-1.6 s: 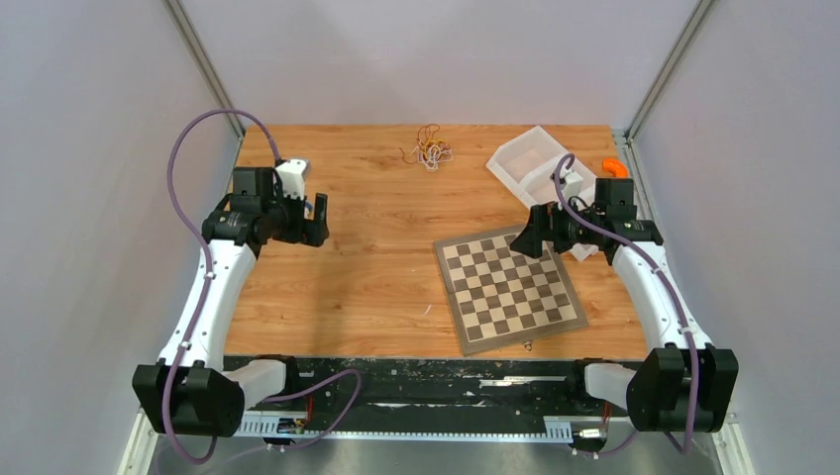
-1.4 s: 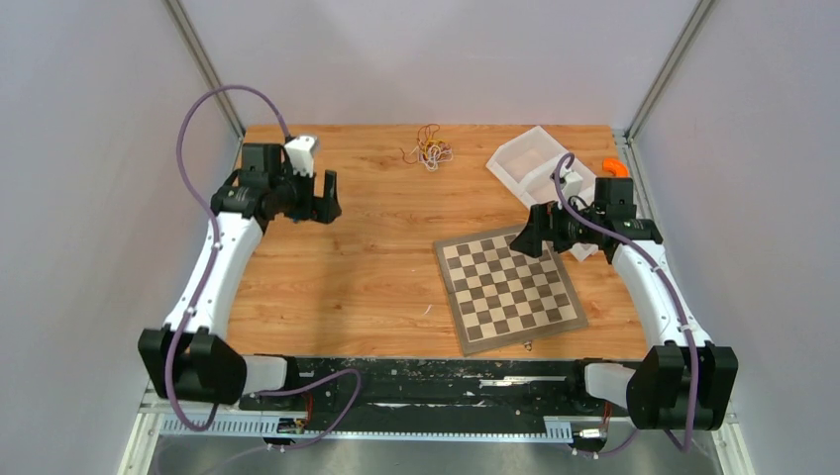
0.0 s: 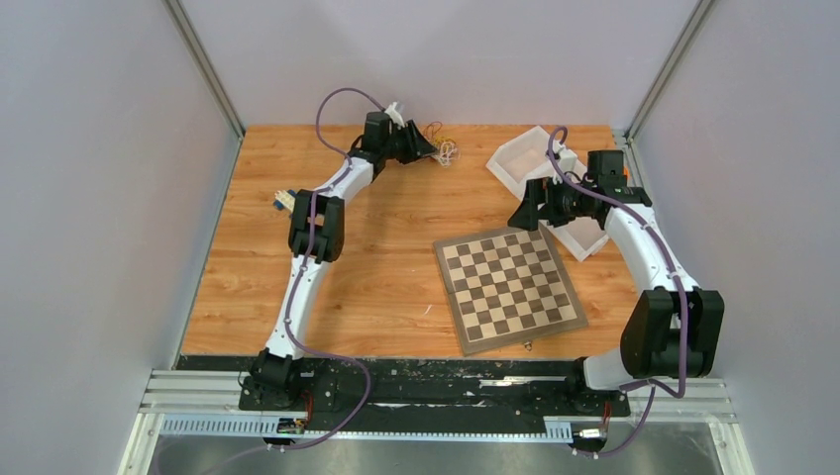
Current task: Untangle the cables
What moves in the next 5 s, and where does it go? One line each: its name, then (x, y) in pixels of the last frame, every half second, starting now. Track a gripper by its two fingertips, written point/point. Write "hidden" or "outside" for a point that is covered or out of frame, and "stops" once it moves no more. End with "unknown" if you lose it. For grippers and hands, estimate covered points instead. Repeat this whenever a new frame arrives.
white cable: (444, 155) (405, 196) (367, 237) (406, 239) (415, 267) (415, 266) (411, 257) (405, 245) (389, 261) (404, 239) (418, 218)
red cable: (436, 142) (395, 195) (354, 249) (405, 238) (412, 253) (412, 253) (409, 244) (402, 230) (385, 243) (378, 235) (372, 227)
yellow cable: (441, 143) (396, 193) (351, 243) (402, 235) (413, 248) (411, 246) (407, 234) (402, 219) (384, 230) (399, 218) (414, 205)
robot's left gripper: (431, 153)/(439, 150) (410, 156)/(410, 156) (392, 186)/(392, 186) (376, 239)/(378, 241) (358, 239)/(377, 252) (386, 244)/(402, 248) (384, 239)/(384, 239) (354, 229)/(370, 241) (375, 244)/(375, 244) (280, 237)/(280, 237) (255, 258)/(255, 258)
robot's right gripper: (508, 223)/(534, 216) (507, 221)/(530, 212) (503, 218)/(524, 207) (472, 235)/(489, 220) (427, 253)/(442, 243) (419, 256)/(428, 251) (416, 237)/(417, 237) (408, 234)/(409, 233) (392, 235)/(392, 234) (434, 186)/(434, 186) (448, 175)/(449, 174)

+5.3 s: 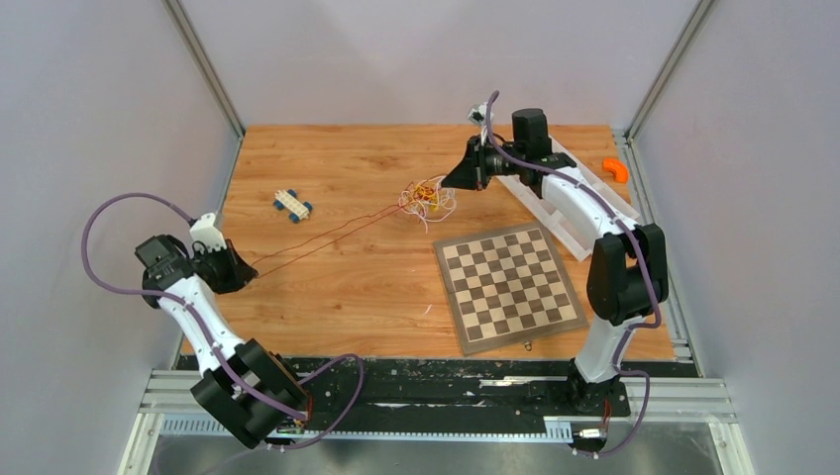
white cable: (428, 203) (382, 244) (366, 242) (354, 230) (350, 222) (345, 214) (351, 220) (357, 230) (367, 241) (376, 265) (377, 271)
red cable: (367, 222) (361, 253) (358, 263) (348, 263) (333, 256) (317, 248) (301, 249) (321, 252) (340, 257) (354, 282) (349, 288)
yellow cable: (424, 197) (378, 239) (363, 243) (355, 233) (362, 219) (368, 205) (370, 212) (368, 234) (369, 262) (360, 275) (356, 283)
robot's left gripper: (255, 273)/(255, 273) (311, 225)/(335, 243) (373, 240)/(373, 242) (363, 230)/(363, 230) (365, 232)/(365, 232) (305, 213)/(305, 213) (240, 238)/(240, 238) (248, 267)/(248, 267) (306, 234)/(313, 236) (314, 264)/(334, 264) (341, 285)/(354, 284)
robot's right gripper: (443, 183)/(443, 182) (383, 226)/(383, 225) (368, 230)/(368, 228) (387, 233)/(392, 216) (371, 228)/(371, 225) (421, 179)/(422, 178) (488, 154)/(489, 153) (478, 150)/(479, 149) (412, 187)/(421, 177) (396, 227)/(409, 217) (367, 284)/(376, 274)

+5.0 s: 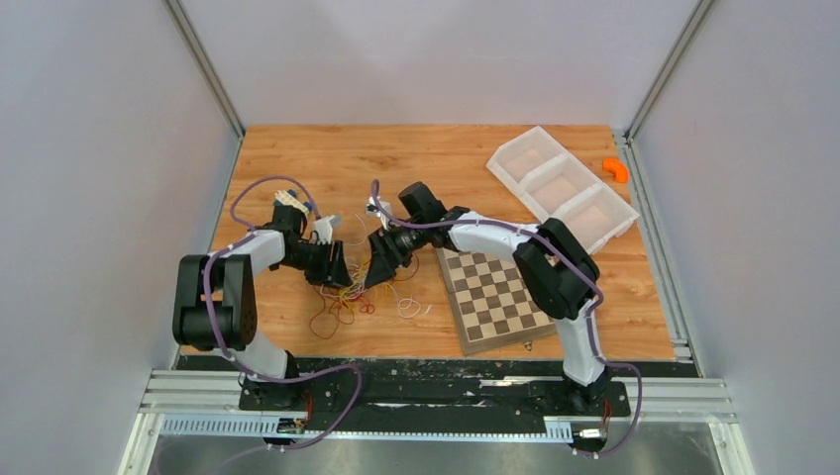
white cable: (377, 272) (369, 264) (364, 256) (314, 221) (273, 185) (307, 203) (356, 242) (361, 247) (361, 252) stops
red cable: (349, 289) (339, 293) (345, 272) (339, 254) (334, 235) (347, 252) (366, 276) (365, 278) stops
yellow cable: (356, 283) (353, 276) (363, 246) (388, 263) (398, 272) (395, 274) (390, 275) (390, 276) (392, 279) stops
robot's left gripper: (343, 286)/(353, 286) (361, 254)/(361, 254) (327, 232)/(327, 232) (245, 130)/(245, 130) (175, 30)/(175, 30) (192, 33)/(192, 33) (327, 186)/(344, 187) (292, 226)/(311, 229) (338, 278)/(348, 279) (346, 278)/(346, 278) (326, 242)/(330, 245)
robot's right gripper: (366, 285)/(376, 275) (359, 284)/(371, 273) (379, 254)/(379, 253) (399, 270)/(400, 269) (412, 283)/(413, 283) (406, 285)/(415, 278) (410, 261)/(422, 244) (404, 255)/(415, 242) (368, 270)/(379, 260) (365, 276)/(372, 271) (376, 275)/(377, 275)

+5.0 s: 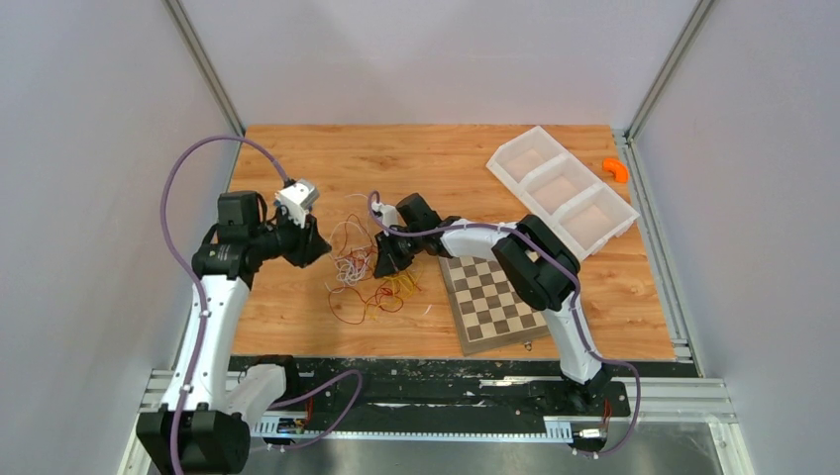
white cable: (357, 253) (360, 255) (357, 253) (350, 248) (355, 240) (362, 237) (363, 240) (363, 244) (364, 247) (366, 246) (375, 224)
robot's left gripper: (325, 243)/(331, 247) (340, 272)/(353, 276) (350, 265)/(350, 265) (317, 221)/(317, 221) (353, 223)/(354, 222) (355, 220)/(355, 220) (354, 226)/(354, 226) (357, 228)/(357, 228) (357, 231)/(357, 231) (358, 232)/(358, 232) (309, 210)/(332, 221)
robot's right gripper: (377, 275)/(377, 274) (380, 273)/(380, 272) (381, 272)/(381, 271) (379, 262)/(387, 254) (363, 246)/(366, 223) (360, 240)/(360, 239) (371, 236)/(374, 212) (348, 252)/(347, 226) (355, 246)/(356, 227) (364, 245)/(364, 243) (383, 197)/(383, 195)

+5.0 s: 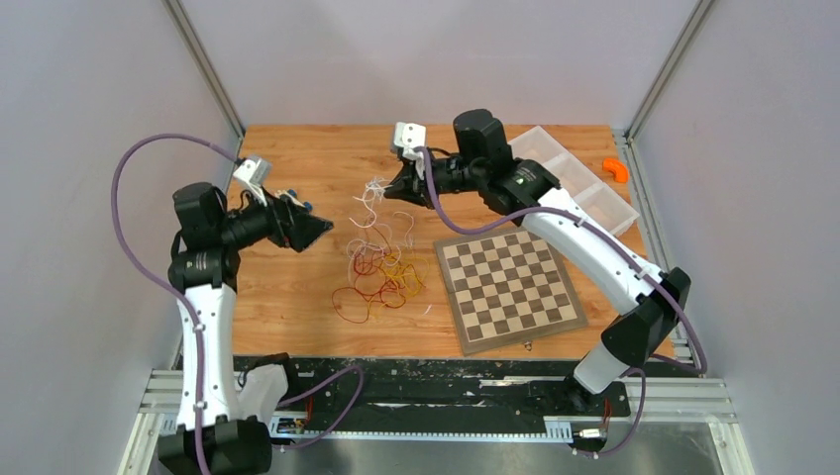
white cable: (375, 224) (374, 221) (375, 225) (384, 224) (399, 215) (402, 223) (401, 240) (406, 243) (403, 234) (395, 226) (390, 218)
robot's left gripper: (310, 210)/(332, 222) (344, 203)/(363, 234) (341, 214)/(360, 242) (335, 210)/(335, 210) (257, 228)/(257, 228) (222, 247)/(222, 247) (197, 263)/(197, 263) (210, 256)/(210, 256) (296, 205)/(325, 227) (419, 195)/(430, 224) (403, 228)/(403, 228)
robot's right gripper: (383, 197)/(383, 195) (374, 190)/(374, 188) (375, 199)/(376, 198) (400, 197)/(400, 196) (484, 163)/(484, 162) (495, 165)/(495, 165) (521, 149)/(522, 148) (544, 117)/(545, 117) (483, 104)/(484, 103) (431, 110)/(431, 109) (475, 67)/(475, 65)

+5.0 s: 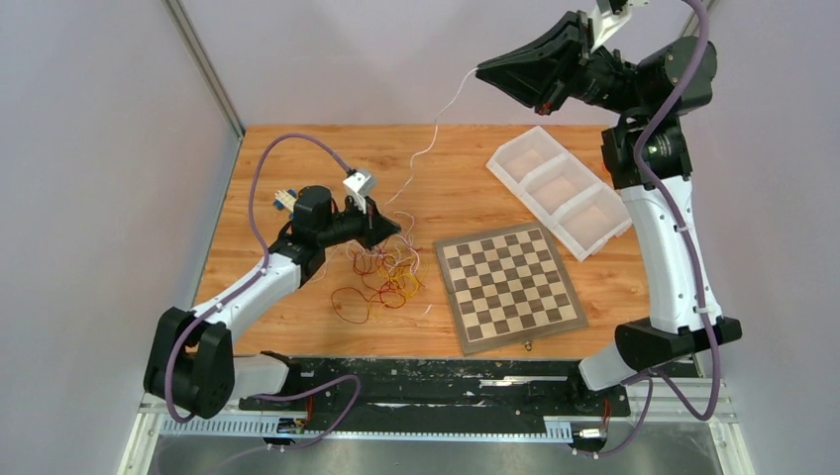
white cable: (391, 218) (370, 223) (365, 228) (362, 227) (357, 224) (355, 242) (355, 252) stops
robot's left gripper: (401, 227)/(401, 227) (371, 156)/(371, 156) (369, 155)/(369, 155) (369, 150)/(369, 150) (371, 147)/(371, 147) (344, 98)/(344, 98) (338, 127)/(348, 133) (355, 234)/(371, 240) (352, 228)/(366, 231) (345, 213)/(362, 221) (361, 223)/(370, 237)
robot's right gripper: (479, 68)/(479, 67) (455, 189)/(460, 184) (409, 247)/(417, 223) (389, 234)/(399, 208) (384, 225)/(384, 224) (398, 257)/(398, 256) (404, 266)/(404, 266) (393, 246)/(394, 245) (399, 249)/(399, 248) (417, 283)/(417, 281) (420, 289)/(421, 288)

